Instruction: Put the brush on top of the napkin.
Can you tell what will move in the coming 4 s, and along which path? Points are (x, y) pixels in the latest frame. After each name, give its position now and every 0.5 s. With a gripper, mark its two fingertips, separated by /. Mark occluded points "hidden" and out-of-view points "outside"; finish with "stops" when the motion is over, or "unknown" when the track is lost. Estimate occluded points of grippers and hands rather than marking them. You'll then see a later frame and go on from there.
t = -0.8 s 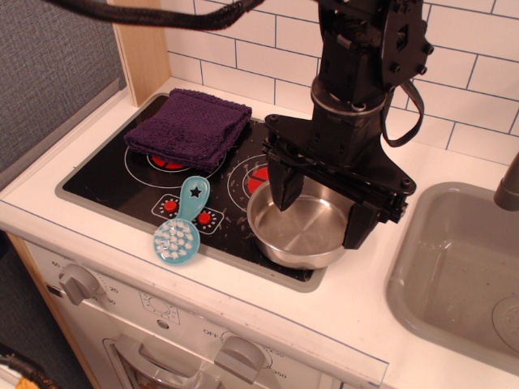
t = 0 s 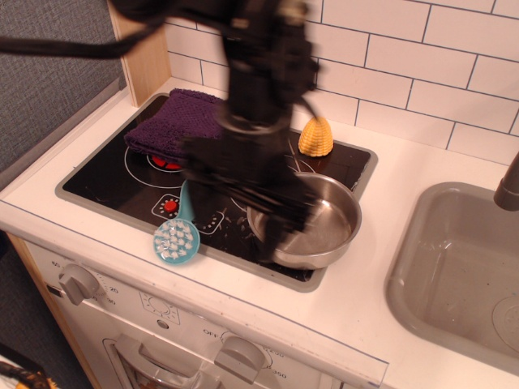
teal brush with white bristles: (182, 223) (183, 225) (185, 227) (184, 204) (181, 164) (178, 125) (172, 96) (181, 121) (187, 128)
black robot gripper: (195, 220)/(266, 256) (171, 235)/(237, 263) (148, 249)/(208, 270) (139, 232)/(193, 247) (140, 193)/(188, 203) (141, 154)/(183, 159) (139, 125)/(178, 129) (137, 128)/(189, 132) (162, 101)/(217, 109)

